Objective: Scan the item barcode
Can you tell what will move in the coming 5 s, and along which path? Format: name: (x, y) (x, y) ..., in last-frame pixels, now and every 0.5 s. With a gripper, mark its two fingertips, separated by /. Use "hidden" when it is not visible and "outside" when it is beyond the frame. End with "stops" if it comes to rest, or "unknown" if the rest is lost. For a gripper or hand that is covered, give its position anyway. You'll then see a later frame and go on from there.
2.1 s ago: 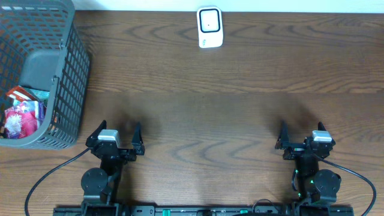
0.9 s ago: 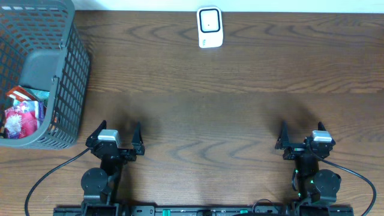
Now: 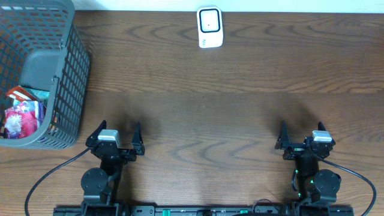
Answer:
left gripper: (104, 121)/(139, 122) (104, 121)/(139, 122) (104, 121)/(139, 122) (103, 121)/(137, 122) (107, 120)/(140, 123) (117, 118)/(149, 126) (114, 113)/(149, 128) (72, 67)/(126, 77) (23, 31)/(80, 27) (0, 46)/(26, 36) (1, 66)/(19, 57)

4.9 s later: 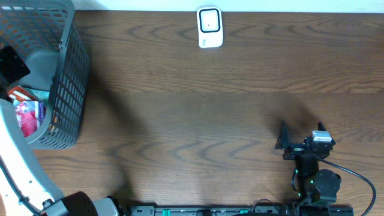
pink and purple packet: (24, 119) (24, 119) (24, 119) (24, 119) (24, 119) (6, 77) (92, 60) (204, 50) (211, 66) (218, 82) (221, 88)
left gripper: (0, 61)/(15, 53) (6, 83)/(35, 75) (10, 93)/(36, 87) (13, 104)/(38, 99) (17, 114)/(39, 110) (3, 78)/(15, 70) (90, 53)/(92, 65) (203, 31)/(196, 67) (208, 33)/(201, 72) (214, 34)/(206, 76) (158, 27)/(163, 63)

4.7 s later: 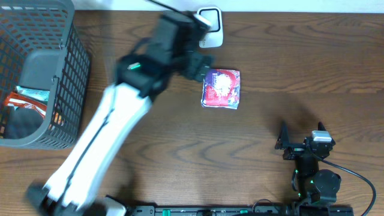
left gripper: (210, 31)/(204, 77) (113, 24)/(127, 51) (16, 16)/(50, 25) (0, 34)/(19, 26) (0, 45)/(10, 34) (0, 54)/(15, 42) (7, 70)/(27, 60) (16, 87)/(38, 78) (20, 94)/(41, 83) (22, 98)/(41, 87) (25, 103)/(39, 92)

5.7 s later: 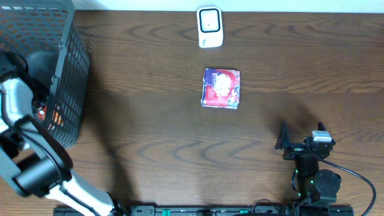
red snack bar: (28, 107) (83, 86) (138, 66) (184, 55) (186, 80) (185, 88) stops
left gripper: (28, 109)/(36, 100) (82, 86)/(90, 82) (136, 64)/(143, 64) (181, 52)/(188, 57) (183, 74)/(191, 77) (161, 42)/(169, 58) (115, 28)/(126, 45) (62, 46)/(79, 52) (9, 65)/(33, 59) (35, 101)/(49, 90) (41, 116)/(50, 108)

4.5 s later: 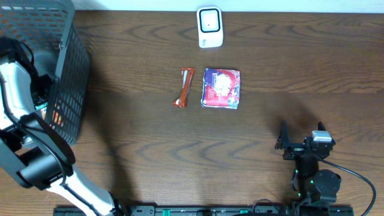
small orange and white packet: (52, 117) (52, 117) (46, 101) (35, 32) (87, 16) (131, 39) (175, 63) (193, 75) (194, 80) (194, 85) (194, 85)
left gripper: (35, 101)/(49, 90) (41, 116)/(50, 108) (37, 102)/(46, 94) (25, 36)/(39, 31) (77, 17)/(88, 25) (124, 37)/(133, 47) (172, 57)/(178, 69) (190, 56)/(194, 72) (188, 43)/(190, 61) (186, 29)/(187, 50) (85, 21)/(102, 32)

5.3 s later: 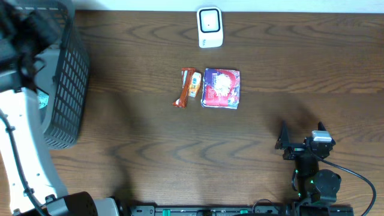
light teal packet: (31, 96) (31, 96) (31, 96) (31, 97) (48, 85) (90, 54) (132, 22) (180, 27) (231, 57) (251, 72) (250, 78)
left gripper: (24, 17)/(50, 20) (20, 49)/(43, 47) (15, 82)/(36, 74) (19, 98)/(37, 88) (42, 87)/(57, 82) (84, 54)/(93, 58) (126, 21)/(129, 34) (175, 24)/(176, 41) (229, 52)/(230, 68) (250, 67)/(252, 83) (250, 73)/(251, 88)

